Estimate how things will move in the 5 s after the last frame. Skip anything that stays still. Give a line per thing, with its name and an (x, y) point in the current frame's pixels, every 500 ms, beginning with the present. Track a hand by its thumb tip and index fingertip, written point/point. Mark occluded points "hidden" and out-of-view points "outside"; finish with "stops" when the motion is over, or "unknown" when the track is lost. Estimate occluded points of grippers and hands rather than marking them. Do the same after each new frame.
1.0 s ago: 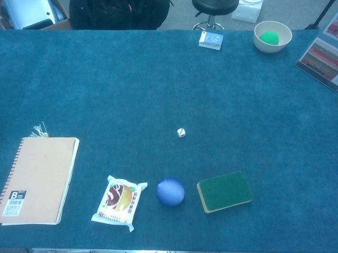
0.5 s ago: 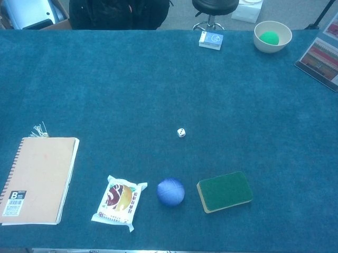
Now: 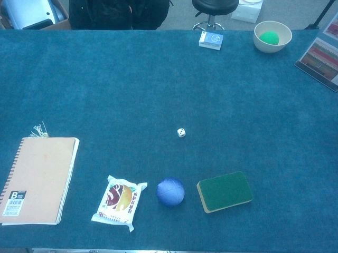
five-fingered robot hand: outside (250, 104)/(228, 80) (237, 94)/(217, 82) (218, 88)/(208, 90) (205, 95)/(198, 104) (196, 106)/(189, 118) (194, 113)/(186, 127) (198, 114)/(191, 128) (196, 117)/(188, 130) (192, 118)/(184, 132) (188, 119)/(178, 134)

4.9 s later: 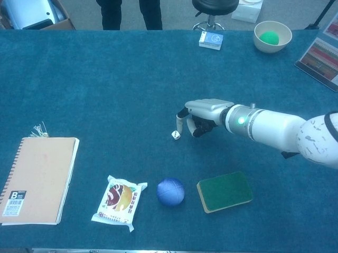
small white die: (176, 135) (172, 138) (170, 139) (170, 139) (170, 139) (170, 138) (167, 138) (160, 139) (155, 141) stops
five-fingered robot hand: (189, 119)/(180, 133) (184, 121)/(174, 135) (180, 122)/(170, 137) (183, 126)/(172, 141) (187, 129)/(177, 144) (187, 130)/(177, 144) (185, 128)/(173, 140) (177, 127)/(165, 140) (170, 126)/(158, 138) (177, 117)/(164, 128) (220, 97)/(206, 101)

